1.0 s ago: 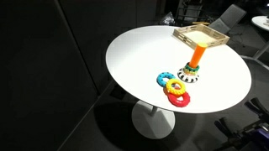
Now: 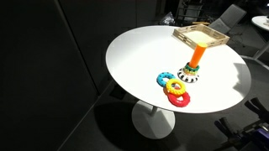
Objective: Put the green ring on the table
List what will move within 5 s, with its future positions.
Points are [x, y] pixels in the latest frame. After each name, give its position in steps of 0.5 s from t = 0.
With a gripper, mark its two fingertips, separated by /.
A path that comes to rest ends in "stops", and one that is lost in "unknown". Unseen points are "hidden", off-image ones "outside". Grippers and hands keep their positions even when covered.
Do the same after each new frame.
gripper: outside outside/[267, 36] [264, 35]/[261, 39] [251, 42]/[248, 48] [231, 50]/[227, 56] [218, 57]/[214, 64] [217, 58]/[213, 65] [213, 59]/[208, 66] [204, 61]/[199, 68] [200, 62]/[195, 70] [196, 65]/[192, 70]

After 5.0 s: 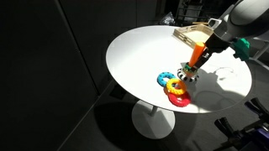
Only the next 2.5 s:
green ring: [192, 67] [191, 64] [191, 52] [192, 38] [202, 30] [217, 49]
orange stacking peg with striped base: [192, 63] [191, 63] [187, 61] [184, 59] stops
gripper: [196, 65]/[192, 70] [195, 63]/[192, 68] [195, 52]/[191, 57] [196, 38]/[191, 42] [207, 31]/[201, 35] [224, 52]/[218, 55]

